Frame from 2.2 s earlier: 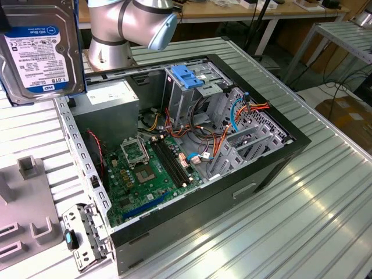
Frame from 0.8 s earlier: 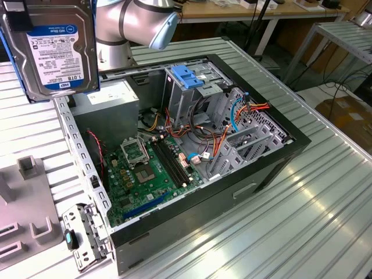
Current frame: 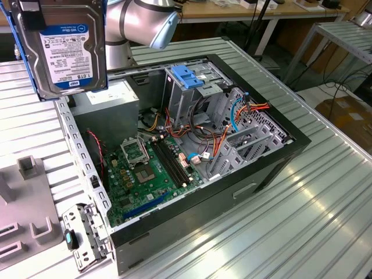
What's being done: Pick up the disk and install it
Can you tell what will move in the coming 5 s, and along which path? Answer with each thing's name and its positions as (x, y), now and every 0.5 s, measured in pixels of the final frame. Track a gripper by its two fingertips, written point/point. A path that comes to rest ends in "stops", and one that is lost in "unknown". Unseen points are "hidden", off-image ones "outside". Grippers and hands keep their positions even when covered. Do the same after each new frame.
hard disk in blue caddy: (65, 42) (70, 42) (76, 41) (82, 41) (88, 40) (93, 40) (99, 39) (104, 39) (110, 39) (115, 39) (118, 41)
gripper: (36, 20)/(40, 31) (43, 20)/(47, 31) (50, 20)/(54, 30) (56, 19)/(61, 30) (63, 19)/(68, 29) (69, 18)/(75, 29) (74, 18)/(80, 28) (80, 18)/(86, 28) (87, 18)/(93, 27) (92, 17)/(98, 27) (95, 19)/(101, 29)

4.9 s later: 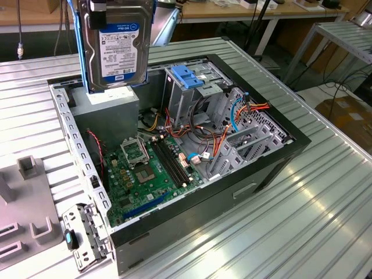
hard disk in blue caddy: (117, 40) (121, 42) (128, 43) (136, 44) (136, 44) (136, 44) (137, 44) (137, 45) (138, 46) stops
gripper: (94, 19)/(100, 28) (97, 21)/(103, 31) (107, 22)/(114, 32) (115, 22)/(122, 32) (116, 22)/(122, 32) (116, 22)/(122, 32) (116, 23)/(123, 32) (117, 23)/(123, 33) (117, 24)/(125, 34) stops

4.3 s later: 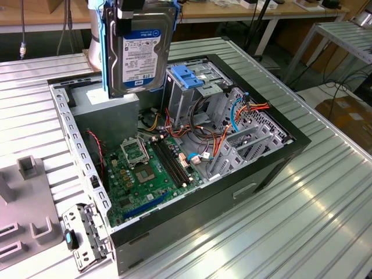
hard disk in blue caddy: (139, 47) (140, 47) (140, 48) (141, 49) (142, 50) (142, 50) (143, 50) (144, 51) stops
gripper: (118, 25)/(125, 35) (119, 26)/(126, 36) (119, 27)/(126, 37) (120, 28)/(127, 38) (121, 28)/(128, 38) (122, 29)/(129, 39) (122, 29)/(130, 40) (123, 30)/(131, 40) stops

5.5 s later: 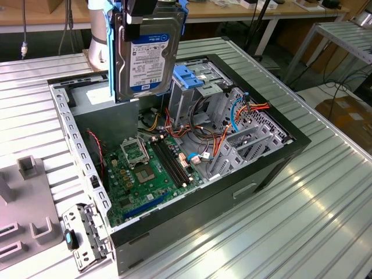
hard disk in blue caddy: (146, 51) (148, 52) (150, 55) (153, 62) (157, 68) (160, 71) (162, 73) (164, 74) (164, 74) (169, 73) (175, 73)
gripper: (126, 30)/(134, 40) (127, 31)/(134, 41) (128, 33)/(136, 44) (133, 41)/(142, 51) (138, 47)/(146, 58) (141, 50)/(149, 61) (142, 52)/(151, 63) (143, 52)/(151, 63) (143, 52)/(152, 64) (149, 52)/(158, 63) (156, 51)/(165, 62)

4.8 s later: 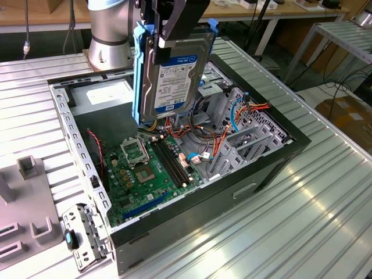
hard disk in blue caddy: (173, 73) (177, 73) (182, 73) (185, 76) (189, 78) (196, 79) (203, 79) (207, 79) (210, 79) (212, 80) (214, 82)
gripper: (154, 51)/(163, 62) (160, 51)/(169, 61) (164, 51)/(173, 62) (167, 53)/(176, 64) (172, 57)/(182, 68) (179, 57)/(189, 68) (186, 58)/(196, 68) (191, 58)/(202, 68) (195, 58)/(205, 68) (196, 59)/(207, 70) (199, 61)/(210, 72)

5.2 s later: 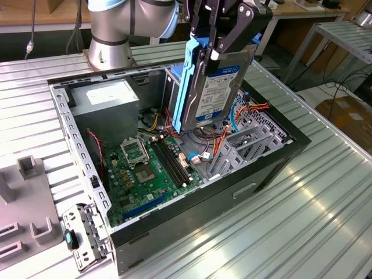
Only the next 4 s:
hard disk in blue caddy: (214, 83) (215, 83) (216, 83) (219, 84) (221, 85) (224, 86) (226, 87) (233, 88) (241, 90)
gripper: (200, 62)/(210, 72) (200, 62)/(211, 73) (200, 62)/(211, 73) (200, 62)/(211, 73) (202, 64)/(213, 75) (206, 67)/(217, 77) (214, 67)/(225, 77) (224, 68)/(235, 79) (232, 70)/(243, 80)

